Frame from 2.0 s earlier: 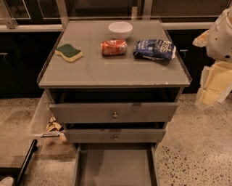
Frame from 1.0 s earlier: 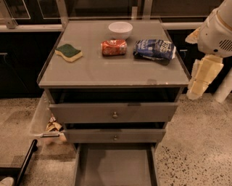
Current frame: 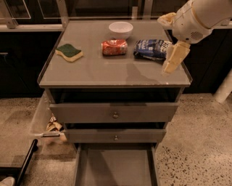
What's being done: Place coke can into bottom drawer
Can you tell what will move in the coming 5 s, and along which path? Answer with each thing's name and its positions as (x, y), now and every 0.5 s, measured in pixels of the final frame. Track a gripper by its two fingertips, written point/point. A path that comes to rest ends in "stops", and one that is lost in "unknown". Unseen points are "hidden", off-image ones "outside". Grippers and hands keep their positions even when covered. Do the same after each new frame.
robot gripper with tan fingers: (165, 74)/(158, 20) (156, 67)/(149, 19) (152, 67)/(146, 19) (139, 64)/(139, 19) (131, 62)/(133, 22) (128, 61)/(130, 24) (126, 61)/(130, 28) (124, 61)/(128, 31) (122, 58)/(125, 35) (120, 55)/(123, 39) (120, 54)/(122, 40)

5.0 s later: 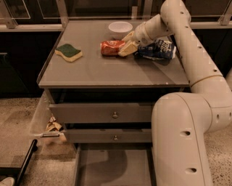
red coke can: (113, 48) (114, 48) (113, 49) (118, 47) (124, 55) (132, 69) (140, 82) (141, 88) (140, 90) (137, 106) (133, 122)
robot gripper with tan fingers: (120, 54)/(122, 40) (120, 54)/(122, 40) (120, 55)/(121, 40) (125, 54)/(126, 38) (132, 64)/(133, 46) (140, 79)/(142, 59) (148, 94)/(151, 72) (148, 98)/(151, 77) (147, 101)/(150, 80) (143, 117)/(146, 97) (139, 132)/(143, 115)

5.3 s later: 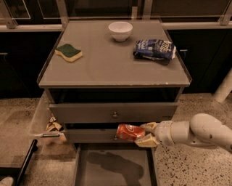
red coke can: (131, 133) (133, 139) (135, 146) (138, 150) (139, 151) (136, 155) (133, 160) (131, 162) (129, 163) stops
robot gripper with tan fingers: (136, 142)/(140, 126) (137, 149)/(142, 134) (138, 155)/(144, 141) (141, 158)/(146, 145) (142, 159)/(146, 146) (139, 163)/(143, 150) (136, 167)/(140, 155) (133, 169)/(138, 157) (131, 170)/(136, 159) stops

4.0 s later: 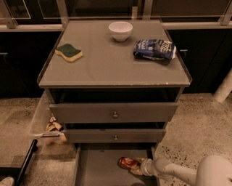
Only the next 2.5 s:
robot gripper with tan fingers: (131, 170)/(136, 159) (131, 171)/(136, 159) (131, 171)/(137, 159) (130, 173)/(137, 159) (130, 180)/(142, 154) (132, 181)/(144, 153)

